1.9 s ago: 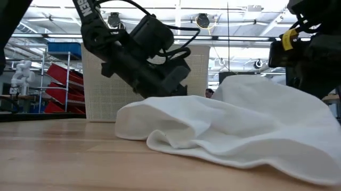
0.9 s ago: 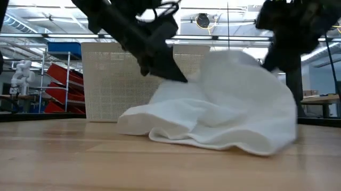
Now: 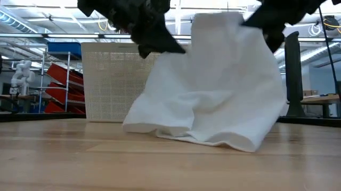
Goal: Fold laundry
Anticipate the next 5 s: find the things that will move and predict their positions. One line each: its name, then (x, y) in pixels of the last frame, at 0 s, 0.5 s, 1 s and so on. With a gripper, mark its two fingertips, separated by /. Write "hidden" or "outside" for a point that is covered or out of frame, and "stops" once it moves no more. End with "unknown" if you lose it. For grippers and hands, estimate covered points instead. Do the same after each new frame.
white cloth: (209, 88) (200, 80) (192, 80) (174, 79) (167, 81) (168, 83) (209, 63) (266, 103) (252, 114) (249, 113) (244, 104)
robot's left gripper: (182, 50)/(183, 50) (195, 27)/(195, 27) (197, 20)/(197, 20) (199, 18)/(199, 18) (199, 24)/(201, 15) (172, 27)/(174, 17) (152, 31)/(155, 24) stops
robot's right gripper: (241, 36)/(241, 36) (212, 22)/(212, 22) (203, 32)/(202, 38) (191, 28)/(189, 43) (181, 34)/(181, 40) (189, 46)/(189, 46) (221, 25)/(221, 25) (260, 77)/(259, 77) (240, 104)/(237, 107) (245, 137)/(236, 136) (245, 122)/(244, 122)

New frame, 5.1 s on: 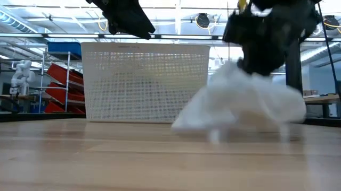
white cloth: (243, 102) (198, 5) (168, 0) (151, 43) (148, 65) stops
robot's left gripper: (152, 32)/(155, 26) (137, 14)/(139, 8) (118, 13)/(119, 6) (118, 12)/(119, 5) (118, 12)/(118, 4) (119, 9)/(120, 1) (120, 8)/outside (122, 3)/outside outside outside (88, 2)/outside
robot's right gripper: (237, 102)/(236, 102) (199, 7)/(199, 8) outside/(171, 0) (144, 45)/(144, 45) (144, 78)/(144, 78) (142, 60)/(147, 63) (149, 39)/(155, 43) (177, 30)/(180, 36) outside outside outside/(254, 1)

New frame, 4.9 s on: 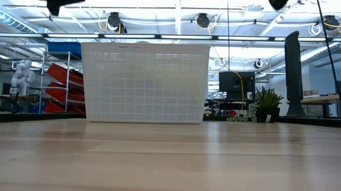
robot's left gripper: outside (92, 27)/(91, 22) (93, 29)/(91, 24) (93, 30)/(91, 25) (91, 42)/(89, 37) (89, 50)/(88, 45) (88, 47)/(85, 42) (88, 49)/(88, 49) stops
robot's right gripper: outside (253, 21)/(247, 33) (270, 22)/(260, 35) (268, 33)/(261, 45) (267, 46)/(261, 57) stops

